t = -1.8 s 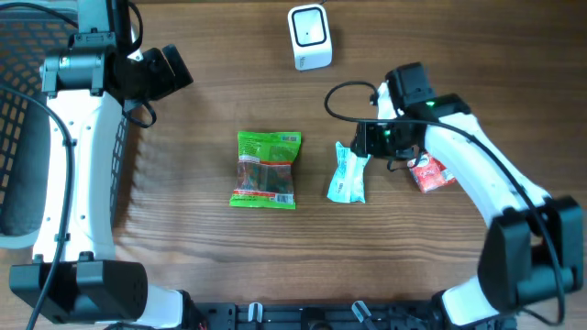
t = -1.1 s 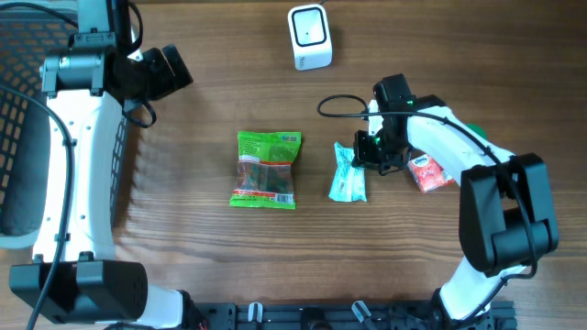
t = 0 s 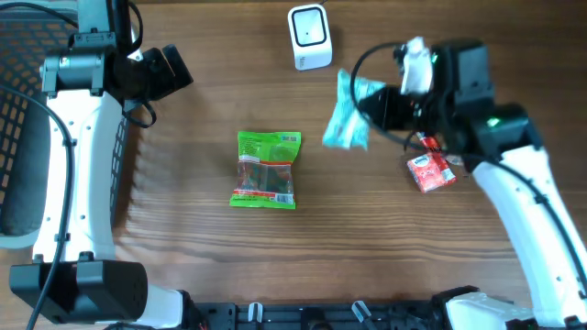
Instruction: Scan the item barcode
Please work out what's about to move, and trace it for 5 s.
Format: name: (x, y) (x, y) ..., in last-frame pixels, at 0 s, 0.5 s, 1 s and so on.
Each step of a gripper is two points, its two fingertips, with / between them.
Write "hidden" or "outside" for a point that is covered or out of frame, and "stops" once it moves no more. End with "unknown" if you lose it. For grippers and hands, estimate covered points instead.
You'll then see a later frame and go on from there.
light teal wipes packet: (352, 110) (348, 30) (337, 24) (326, 17) (330, 10) (351, 6) (414, 17) (467, 53) (440, 104) (413, 155) (402, 175)
robot's right gripper: (364, 99)/(365, 99) (363, 7)/(364, 8) outside outside (314, 3)/(315, 3) outside outside (450, 77)/(452, 76) (389, 146)/(391, 146) (392, 162)/(403, 160) (395, 151)/(422, 148)

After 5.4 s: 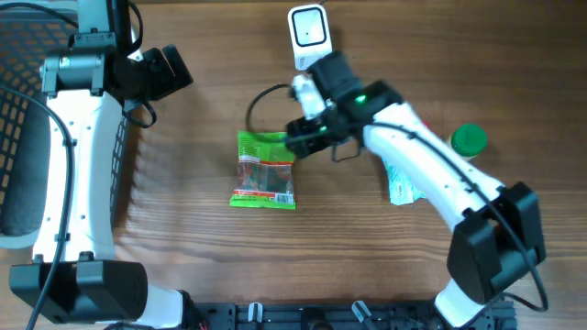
green snack bag: (266, 170) (266, 170) (303, 189) (310, 191) (310, 191) (310, 191) (312, 189) (315, 185) (319, 182) (323, 179) (325, 183)
robot's left gripper: (138, 97)/(183, 74) (138, 97)/(183, 74) (138, 97)/(183, 74) (138, 97)/(183, 74) (138, 97)/(183, 74) (138, 97)/(183, 74) (138, 97)/(183, 74) (138, 97)/(183, 74) (138, 97)/(183, 74) (202, 126)/(202, 126) (288, 194)/(288, 194)
robot's right gripper: (284, 145)/(308, 134) (241, 165)/(263, 149) (290, 178)/(317, 173) (299, 168)/(331, 159) (311, 154)/(341, 143) (314, 155)/(345, 142) (319, 172)/(342, 157) (337, 168)/(337, 168) (347, 159)/(352, 158) (342, 162)/(357, 160) (334, 170)/(352, 167)

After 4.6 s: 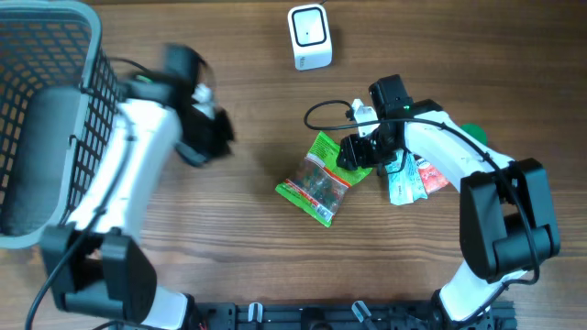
green snack bag: (324, 179) (325, 185) (323, 192) (317, 193) (312, 192) (312, 191) (312, 193) (307, 195) (330, 162) (345, 58) hidden
robot's left gripper: (231, 154)/(232, 154) (292, 187)/(292, 187) (296, 183)/(296, 183) (297, 182)/(297, 182) (278, 172)/(278, 172) (279, 192)/(279, 192) (281, 197)/(281, 197) (279, 196)/(279, 196) (228, 120)/(232, 119) (180, 95)/(224, 81) (179, 96)/(224, 83)
robot's right gripper: (338, 163)/(356, 160) (334, 175)/(351, 172) (327, 194)/(342, 194) (313, 188)/(327, 194) (320, 175)/(339, 180) (329, 176)/(352, 180) (314, 184)/(337, 189) (306, 191)/(306, 192) (332, 157)/(333, 157) (354, 52)/(355, 51) (319, 15)/(320, 14)

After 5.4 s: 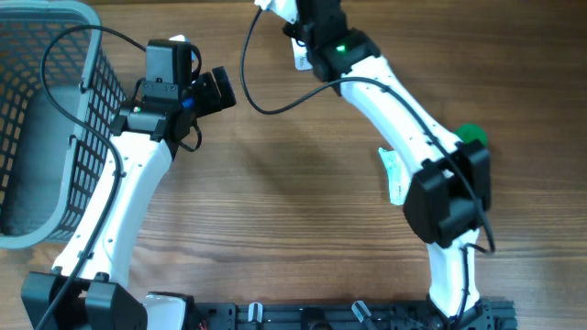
green snack bag: hidden (317, 13) hidden (385, 118) (377, 136) stops
robot's right gripper: outside (304, 9)/(304, 8) (369, 24)/(370, 23) (377, 129)/(379, 129) (363, 102)/(402, 94) (370, 89)/(411, 81) (371, 87)/(413, 79) (448, 102)/(523, 73) (480, 227)/(574, 203) (440, 175)/(509, 157) (419, 167)/(467, 162)

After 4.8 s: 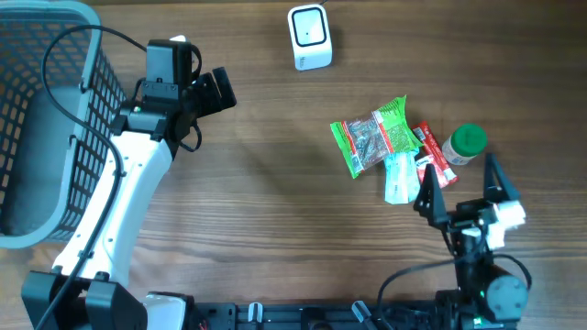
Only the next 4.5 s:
robot's left gripper: (179, 96)/(225, 83) (179, 96)/(225, 83) (179, 96)/(225, 83) (140, 97)/(193, 81) (64, 232)/(126, 221) (92, 222)/(142, 207) (118, 160)/(161, 162) (148, 169)/(186, 163) (158, 180)/(193, 169) (158, 180)/(193, 169)
robot's right gripper: (430, 164)/(485, 154) (416, 170)/(463, 166) stops

